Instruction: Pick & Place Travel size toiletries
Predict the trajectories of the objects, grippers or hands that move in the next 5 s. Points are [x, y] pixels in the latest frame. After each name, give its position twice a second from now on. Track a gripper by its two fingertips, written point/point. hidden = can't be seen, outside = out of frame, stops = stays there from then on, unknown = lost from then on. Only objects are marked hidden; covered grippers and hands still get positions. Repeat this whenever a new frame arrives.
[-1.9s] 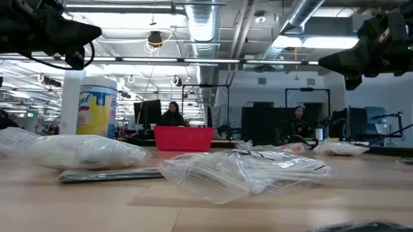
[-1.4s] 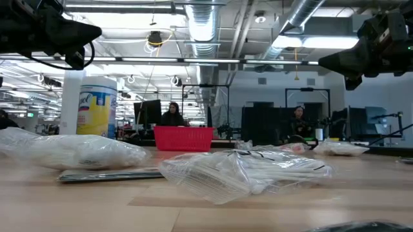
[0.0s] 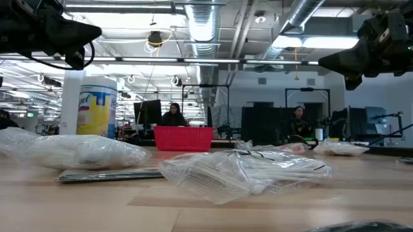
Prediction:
robot's left gripper: [101, 33]/[101, 33] [101, 33]/[101, 33] [102, 33]/[101, 33] [102, 33]/[101, 33] [102, 33]/[101, 33] [102, 33]/[101, 33] [102, 33]/[101, 33] outside outside outside outside
robot's right gripper: [318, 63]/[318, 63] [318, 63]/[318, 63] [318, 63]/[318, 63] [318, 63]/[318, 63] [318, 63]/[318, 63] [318, 63]/[318, 63] [318, 63]/[318, 63] [318, 63]/[318, 63] [318, 61]/[318, 61] [319, 39]/[319, 39] outside

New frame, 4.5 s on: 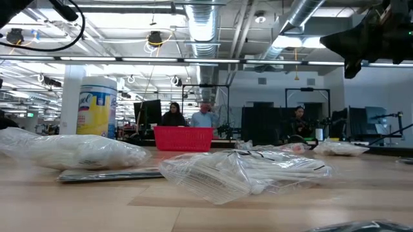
robot's right gripper: [319, 39]/[319, 39] outside outside [288, 18]/[288, 18] [298, 67]/[298, 67] [358, 116]/[358, 116] [373, 136]/[372, 133] [368, 145]/[363, 135] [349, 147]/[347, 139] [348, 152]/[348, 143] [349, 156]/[349, 154]

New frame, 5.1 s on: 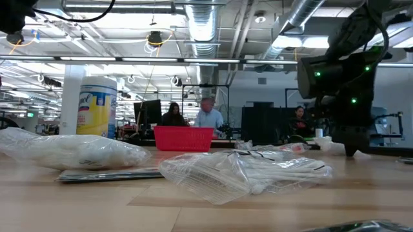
small white toiletry packet: [341, 148] [330, 138] [378, 96] hidden hidden hidden hidden hidden hidden hidden hidden
robot's right gripper: [351, 155]/[351, 155] [340, 131]/[340, 131] [387, 69]/[387, 69] outside outside outside outside outside outside outside outside

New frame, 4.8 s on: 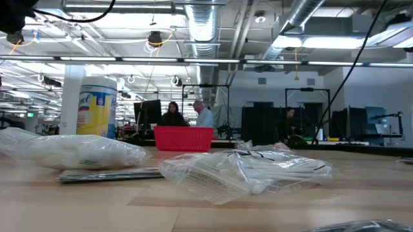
robot's right gripper: outside outside outside outside outside outside outside [353, 70]/[349, 100] [273, 47]/[274, 79] [231, 10]/[227, 43] outside

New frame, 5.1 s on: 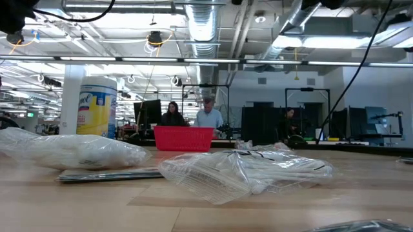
robot's left gripper: outside outside outside outside outside outside [148, 3]/[148, 3] [148, 6]/outside stops
robot's right gripper: outside outside outside outside outside/[208, 22] [214, 44]/[222, 57] [232, 75]/[245, 82] [241, 118]/[257, 120] [253, 145]/[269, 142] [259, 148]/[275, 145] [256, 151]/[271, 151]

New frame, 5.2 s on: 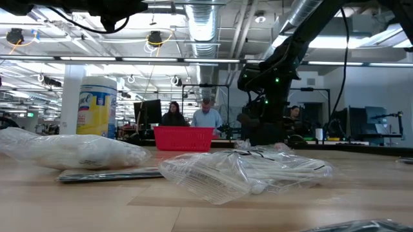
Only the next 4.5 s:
slim clear toiletry packet: [261, 148] [261, 148] [256, 145] [252, 142] [247, 130] [221, 93] [197, 84] [192, 121] [191, 126] [191, 127]
robot's left gripper: [148, 6]/outside [148, 6]/outside [148, 6]/outside [148, 6]/outside [148, 6]/outside [148, 6]/outside [149, 9]/[148, 1] [155, 16]/[154, 9] stops
robot's right gripper: [255, 153]/[271, 153] [257, 155]/[269, 155] [262, 155]/[265, 155] [258, 147]/[261, 147] [254, 136]/[256, 135] [227, 94]/[229, 94] [203, 87]/[205, 88] [198, 124]/[199, 124] [196, 130]/[197, 129] [195, 130]/[197, 129]

